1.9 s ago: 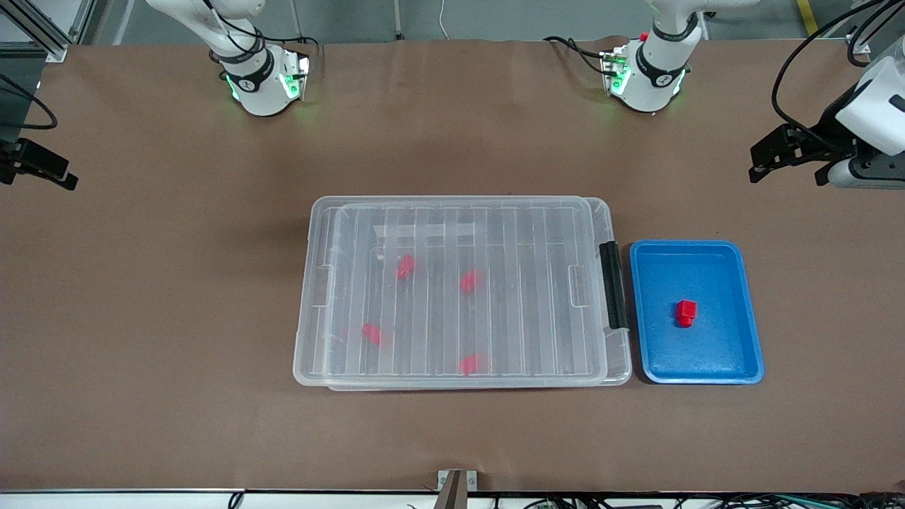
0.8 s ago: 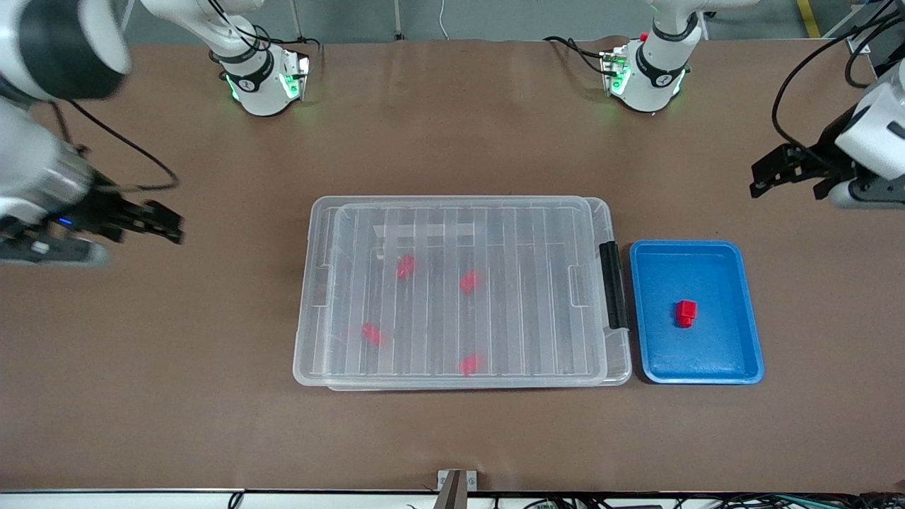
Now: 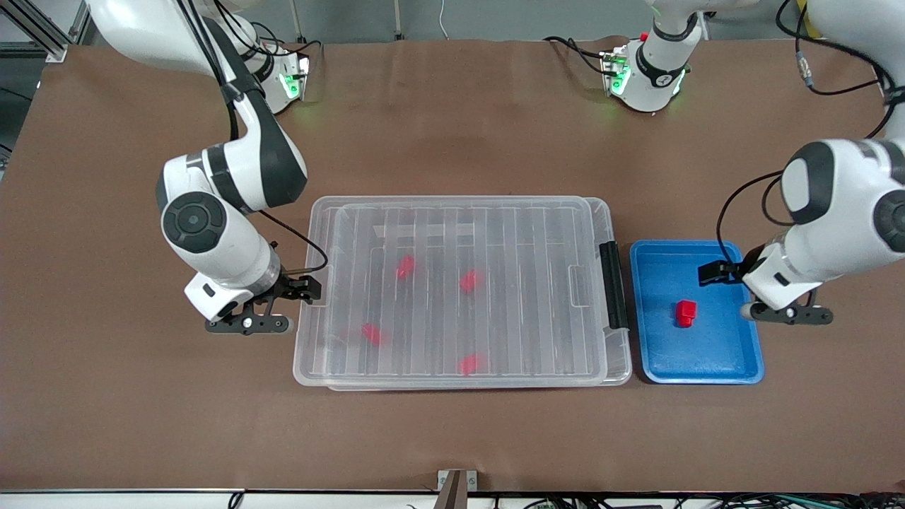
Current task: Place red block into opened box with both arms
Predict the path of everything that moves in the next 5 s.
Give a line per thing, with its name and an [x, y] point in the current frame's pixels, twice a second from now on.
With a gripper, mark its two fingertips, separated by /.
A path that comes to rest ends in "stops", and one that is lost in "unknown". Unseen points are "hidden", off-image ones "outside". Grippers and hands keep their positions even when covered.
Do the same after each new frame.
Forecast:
red block: [686, 312] [686, 312] [686, 312] [696, 315] [708, 317] [707, 311] [629, 292] [551, 289] hidden hidden [533, 307]
clear plastic lid: [451, 290] [451, 290] [446, 290] [414, 291] [380, 292] [359, 293] stops
robot's left gripper: [703, 282]/[748, 285] [672, 307]/[711, 313] [665, 309]/[702, 314] [668, 308]/[695, 312] [678, 311]/[692, 313] [709, 306]/[726, 308] [610, 282]/[626, 284] [542, 288]/[557, 290] [530, 301]/[544, 303] [523, 300]/[541, 302] [524, 307]/[565, 311]
robot's right gripper: [262, 299]/[309, 299] [266, 311]/[312, 310] [260, 315]/[306, 314] [232, 322]/[279, 318] [187, 324]/[234, 316] [167, 326]/[215, 316] [137, 308]/[190, 309] [26, 198]/[85, 208] [19, 193]/[76, 201] outside/[55, 198] outside/[57, 198]

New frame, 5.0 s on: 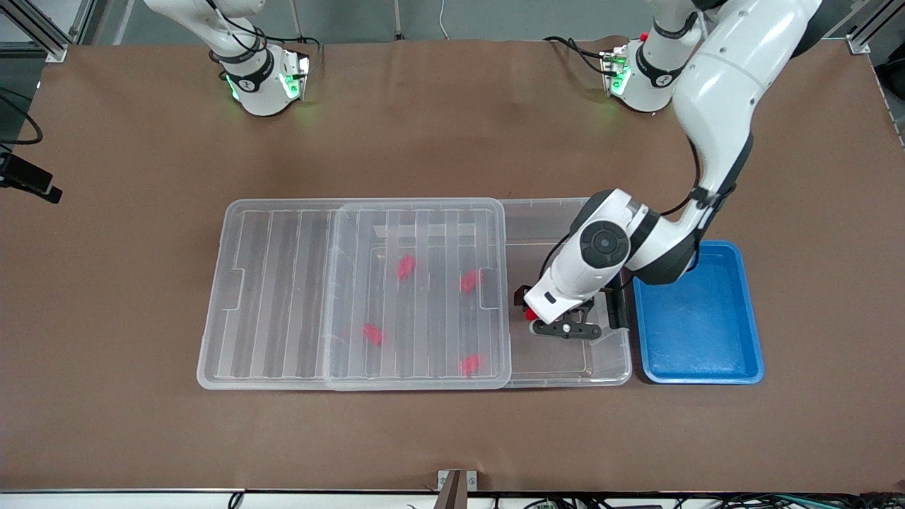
clear plastic lid: [358, 293] [358, 293] [358, 293] [358, 293] [359, 293] [391, 291] [422, 290] [442, 290] [449, 290] stops
robot's left gripper: [524, 307]/[563, 311] [580, 289]/[630, 290] [698, 258]/[753, 258] [761, 199]/[821, 198] [754, 192]/[813, 192] [754, 202]/[813, 202] stops
robot's right gripper: outside/[57, 198] [1, 191]/[59, 197] [35, 224]/[83, 227] [161, 297]/[168, 296] [203, 297]/[204, 297] [227, 295]/[227, 295] [269, 288]/[269, 288] [295, 285]/[295, 285] [299, 285]/[299, 285] [232, 294]/[244, 294] [45, 208]/[98, 217]

